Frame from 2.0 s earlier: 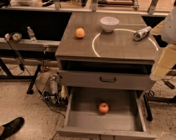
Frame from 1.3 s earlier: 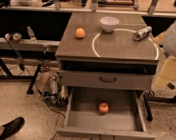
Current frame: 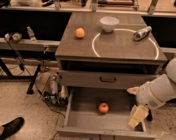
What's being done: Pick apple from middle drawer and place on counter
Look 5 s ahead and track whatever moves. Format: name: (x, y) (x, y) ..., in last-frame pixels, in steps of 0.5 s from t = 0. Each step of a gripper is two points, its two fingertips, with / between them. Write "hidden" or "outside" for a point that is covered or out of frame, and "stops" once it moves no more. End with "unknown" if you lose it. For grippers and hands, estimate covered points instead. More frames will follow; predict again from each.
red apple: (104, 108) (104, 108) (104, 108) (104, 108) (104, 108) (104, 108) (104, 108) (104, 108) (104, 107) (105, 106) (107, 106)
robot gripper: (129, 127)/(127, 90) (121, 127)/(123, 94) (108, 121)/(115, 95) (102, 117)/(110, 95) (100, 115)/(109, 95) (101, 116)/(111, 96) (102, 115)/(112, 95) (101, 114)/(110, 96) (100, 112)/(107, 99) (100, 111)/(106, 100) (102, 111)/(109, 99)

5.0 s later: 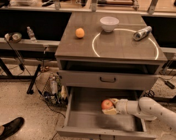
red apple: (107, 106) (113, 100) (115, 92) (116, 83) (116, 74) (115, 64) (113, 55) (118, 42) (121, 37) (121, 42) (122, 42)
robot gripper: (102, 111)/(109, 99) (107, 106)/(114, 94) (109, 99)/(116, 85) (109, 91)/(116, 74) (109, 82)/(116, 64) (108, 74)/(114, 55) (106, 65)/(113, 45) (112, 51)/(118, 32) (114, 45)/(121, 29) (114, 48)/(122, 35) (114, 47)/(123, 35)

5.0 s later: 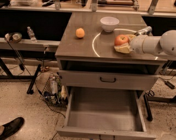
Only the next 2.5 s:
robot gripper: (114, 47)/(123, 35) (114, 47)/(123, 35) (112, 50)/(126, 33) (111, 52)/(130, 28) (121, 42)/(145, 14) (131, 32)/(160, 2)

